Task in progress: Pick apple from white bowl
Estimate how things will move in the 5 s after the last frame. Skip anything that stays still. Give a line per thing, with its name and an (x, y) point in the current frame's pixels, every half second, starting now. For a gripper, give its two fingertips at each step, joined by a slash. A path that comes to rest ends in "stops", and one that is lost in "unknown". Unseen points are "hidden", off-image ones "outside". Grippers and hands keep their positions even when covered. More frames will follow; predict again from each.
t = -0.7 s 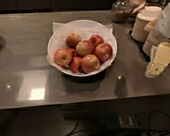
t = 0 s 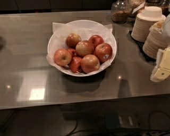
robot gripper with yellow fingers: (152, 79)/(150, 29) (130, 74)/(129, 26) (120, 72)/(120, 25) (116, 71)/(118, 25) (111, 65)/(112, 30) (104, 58)/(105, 38) (101, 55)/(102, 40) (102, 58)/(102, 38) (104, 63)/(104, 33) (105, 65)/(105, 31) (104, 64)/(104, 33)

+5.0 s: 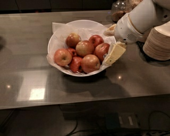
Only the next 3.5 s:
red apple with sticker: (104, 52) (104, 52) (104, 52) (103, 52) (103, 52) (103, 50) (99, 42) (95, 36)
robot gripper with yellow fingers: (104, 64)/(104, 33) (102, 63)/(103, 37) (100, 63)/(101, 41) (99, 65)/(102, 45) (99, 64)/(102, 46) (100, 62)/(103, 44) (97, 55)/(100, 33) (93, 50)/(96, 26)

